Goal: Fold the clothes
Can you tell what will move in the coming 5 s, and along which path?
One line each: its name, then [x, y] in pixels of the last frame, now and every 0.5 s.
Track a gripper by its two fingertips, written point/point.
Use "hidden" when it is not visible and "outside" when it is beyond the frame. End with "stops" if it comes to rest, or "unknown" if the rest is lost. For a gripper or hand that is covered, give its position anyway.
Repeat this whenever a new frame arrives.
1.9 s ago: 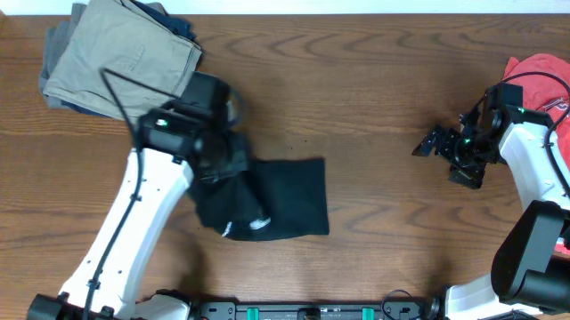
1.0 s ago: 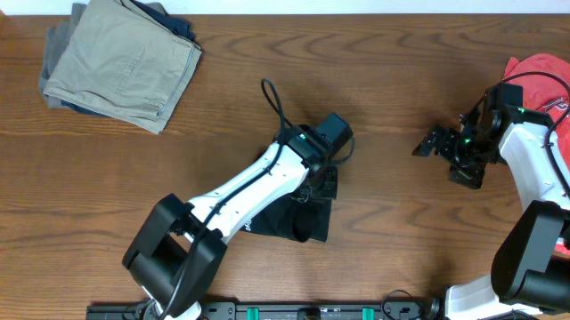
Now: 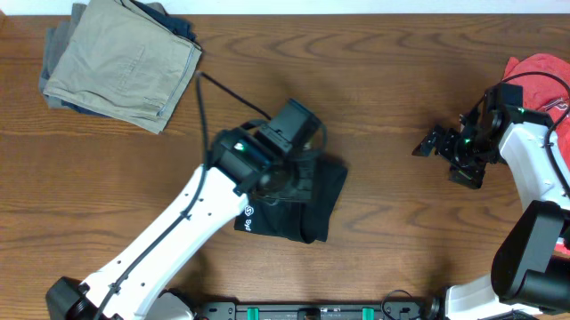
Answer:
robot's left gripper: [297, 188]/[316, 191] [279, 199]/[288, 199] [306, 209]/[315, 210] [307, 220]/[312, 220] [317, 221]/[322, 221] [331, 245]/[336, 246] [363, 245]/[368, 246] [302, 178]/[310, 178] [320, 190]/[326, 190] [326, 187]/[338, 188] [226, 162]/[269, 163]

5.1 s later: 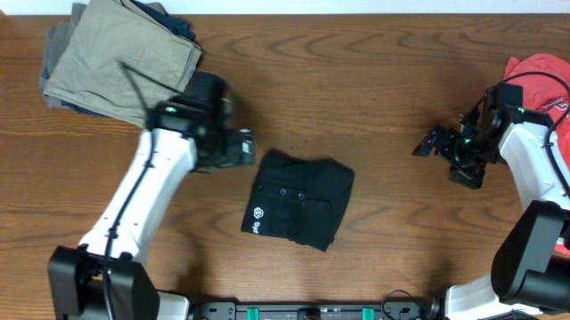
black shirt with white logo: [298, 199] [298, 199] [298, 199] [298, 199] [297, 199] [287, 190] [252, 150] [222, 112] [202, 90] [183, 68] [165, 53]
robot's left gripper: [207, 159]/[250, 156] [202, 162]/[236, 156] [223, 177]/[248, 168] [252, 191]/[273, 184] [261, 194]/[273, 189] [257, 191]/[258, 190] [218, 136]/[220, 136] [195, 90]/[198, 90] [170, 58]/[173, 58] [168, 50]/[170, 49] [156, 36]/[159, 35]

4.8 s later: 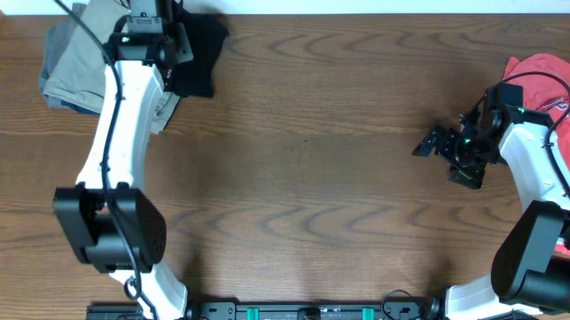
black shirt with white logo: [175, 54] [151, 52] [129, 64] [117, 69] stops
robot's left gripper: [161, 40]/[164, 40] [128, 39]/[130, 38] [103, 56]/[106, 55] [44, 85]/[78, 58] [71, 59]/[72, 58] [84, 75]/[88, 71] [55, 63]/[82, 43] [101, 98]/[132, 74] [177, 160]/[218, 156] [193, 205]/[234, 204] [191, 205]/[233, 203]

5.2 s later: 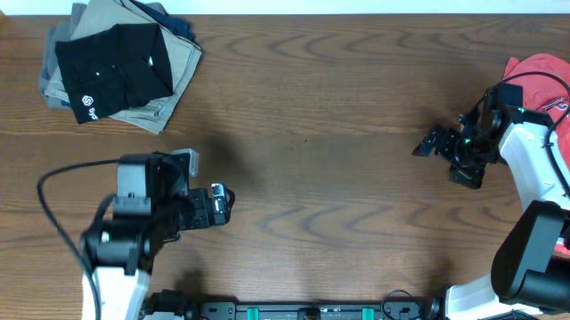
robot's left gripper: [190, 198]/[232, 198] [193, 214]/[233, 220] [188, 188]/[230, 199] [170, 182]/[214, 189] stops
robot's right gripper: [417, 153]/[449, 177] [417, 153]/[449, 177] [417, 153]/[449, 177] [417, 153]/[449, 177] [417, 153]/[449, 177] [417, 153]/[449, 177] [417, 153]/[449, 177] [426, 140]/[460, 164] [464, 150]/[511, 165] [465, 188]/[520, 192] [469, 236]/[528, 237]

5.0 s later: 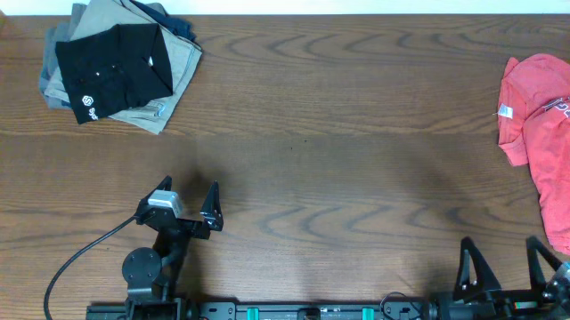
robot's right gripper: [470, 235]/[529, 236] [436, 191]/[489, 183] [417, 174]/[465, 164] [410, 176]/[457, 165] [396, 185]/[441, 175] stops

